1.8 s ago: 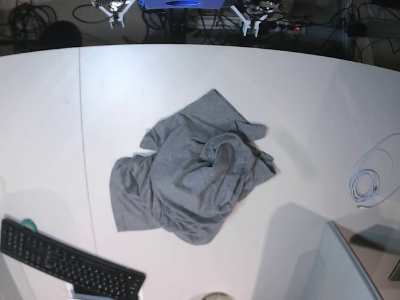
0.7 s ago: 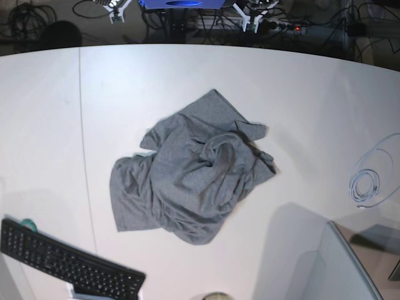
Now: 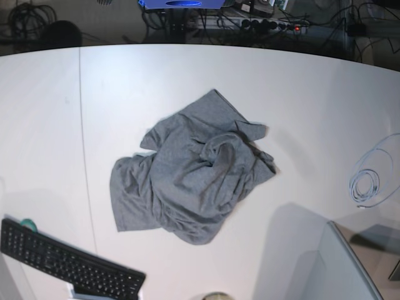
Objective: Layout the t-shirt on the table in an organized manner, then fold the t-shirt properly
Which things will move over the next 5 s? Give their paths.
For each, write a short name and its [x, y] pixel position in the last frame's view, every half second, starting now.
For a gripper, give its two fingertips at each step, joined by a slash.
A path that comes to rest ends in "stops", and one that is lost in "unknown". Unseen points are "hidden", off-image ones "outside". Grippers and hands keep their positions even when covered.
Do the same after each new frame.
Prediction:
grey t-shirt: [191, 174] [191, 174] [191, 173] [191, 173] [176, 155] [174, 152] [173, 152] [170, 152] [163, 155] [155, 157] [145, 159]
robot's left gripper: outside [273, 13]/[273, 13] [253, 92]/[253, 92] [198, 111]/[198, 111] [146, 118]/[146, 118] [326, 106]/[326, 106] [340, 105]/[340, 105] [319, 100]/[319, 100] [267, 92]/[267, 92] [243, 86]/[243, 86] [222, 112]/[222, 112]
robot's right gripper: outside outside [57, 55]/[57, 54] [63, 88]/[62, 88] [93, 97]/[91, 97] [118, 107]/[94, 111] [152, 104]/[129, 110] [126, 117]/[125, 118] [97, 172]/[96, 172] [33, 195]/[32, 195] [26, 179]/[25, 180]

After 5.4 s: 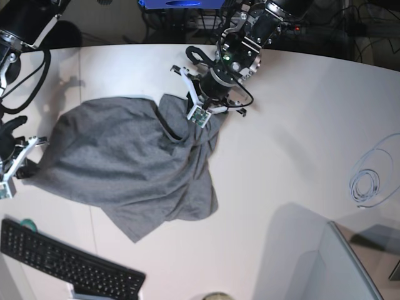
grey t-shirt: [137, 161] [147, 159] [154, 159] [154, 159] [153, 157] [151, 155] [151, 155] [151, 155] [141, 147] [128, 137] [130, 131]
robot's left gripper: [194, 112]/[194, 112] [251, 110]/[251, 110] [259, 120]/[259, 120] [298, 128]/[298, 128] [344, 102]/[344, 102] [341, 103]/[341, 103] [342, 106]/[342, 106] [341, 100]/[341, 100] [339, 100]/[339, 100] [308, 106]/[308, 106] [233, 174]/[233, 174]
robot's right gripper: [25, 179]/[24, 180] [27, 181]/[26, 181] [49, 169]/[31, 172] [114, 117]/[105, 122] [131, 101]/[131, 101] [53, 112]/[52, 112] [114, 105]/[88, 111] [92, 110]/[76, 98] [95, 102]/[95, 101] [50, 96]/[49, 96] [17, 93]/[16, 93]

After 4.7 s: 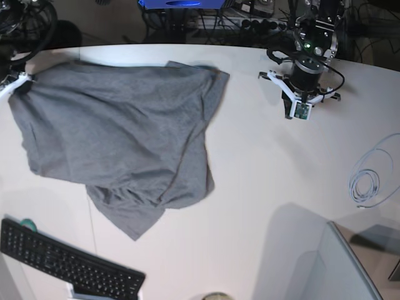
grey t-shirt: [123, 133] [135, 130] [148, 128] [160, 126] [152, 136] [151, 136] [151, 136] [142, 136] [134, 136] [131, 137] [130, 138]
robot's left gripper: [289, 117]/[289, 117] [198, 185]/[198, 185] [220, 156]/[220, 156] [275, 140]/[274, 140] [283, 140]/[283, 140] [331, 121]/[330, 121] [295, 106]/[273, 102] [260, 92]/[239, 85] [261, 114]/[239, 107] [243, 190]/[218, 185] [208, 185]/[208, 185]
robot's right gripper: [24, 93]/[23, 93] [12, 95]/[12, 95] [12, 132]/[11, 131] [85, 191]/[84, 191] [44, 180]/[26, 171] [86, 97]/[63, 91] [119, 85]/[95, 82] [108, 85]/[108, 85] [69, 99]/[68, 99] [65, 103]/[64, 103] [36, 109]/[35, 109]

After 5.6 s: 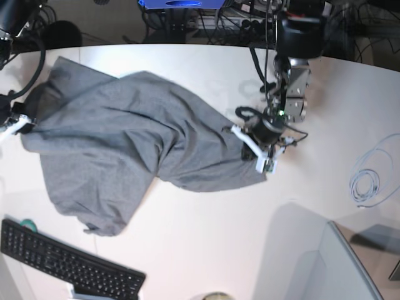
grey t-shirt: [127, 139] [136, 137] [134, 137] [134, 137] [134, 136] [134, 136] [134, 136] [134, 136] [134, 136] [138, 142] [144, 151]
robot's left gripper: [245, 157]/[245, 157] [276, 149]/[275, 149] [327, 122]/[326, 122] [321, 109]/[321, 109] [323, 112]/[313, 115] [306, 138]/[293, 142] [292, 151]/[278, 154] [291, 149]/[275, 153] [287, 153]/[262, 162] [253, 155]/[252, 155] [309, 120]/[308, 120]
robot's right gripper: [27, 133]/[26, 133] [38, 147]/[37, 147] [38, 105]/[19, 96] [56, 88]/[40, 78] [68, 74]/[67, 74] [67, 75]/[66, 74] [67, 75]/[66, 75] [67, 75]/[66, 74] [67, 75]/[66, 75] [67, 75]/[66, 75] [53, 94]/[52, 94]

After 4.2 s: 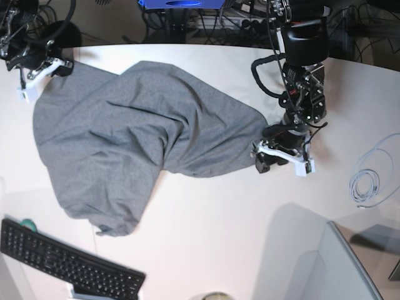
grey t-shirt: [134, 136] [140, 145] [146, 155] [152, 159] [157, 158] [162, 157] [162, 157] [163, 155] stops
robot's left gripper: [276, 158]/[260, 164] [289, 140]/[288, 141] [312, 144]/[310, 144] [275, 252]/[273, 253] outside [313, 135]/[311, 136] [318, 122]/[317, 123] [315, 109]/[314, 109] [331, 102]/[314, 107] [310, 142]/[310, 142] [279, 140]/[279, 140]
robot's right gripper: [67, 75]/[66, 75] [67, 73]/[67, 73] [45, 119]/[44, 119] [38, 230]/[37, 230] outside [52, 105]/[52, 105] [54, 92]/[53, 92] [76, 68]/[61, 68] [23, 117]/[6, 115] [54, 154]/[53, 154] [35, 146]/[35, 146]

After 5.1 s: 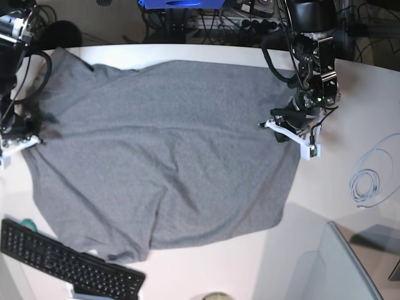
grey t-shirt: [161, 151] [156, 149] [155, 149] [155, 149] [154, 149] [152, 163] [150, 178] [146, 248] [157, 207] [160, 160] [154, 157]
robot's left gripper: [279, 139]/[279, 139] [313, 130]/[313, 130] [331, 87]/[304, 90] [315, 87]/[294, 91] [293, 88]/[292, 88] [302, 78]/[301, 78] [293, 190]/[292, 189] outside [320, 169]/[319, 169] [300, 114]/[299, 113] [290, 98]/[289, 98]
robot's right gripper: [31, 142]/[31, 142] [18, 137]/[17, 137] [25, 90]/[6, 81] [26, 87]/[7, 78] [39, 84]/[21, 74] [39, 64]/[39, 64] [30, 194]/[29, 194] outside [38, 153]/[37, 153] [47, 102]/[47, 102] [36, 101]/[35, 101]

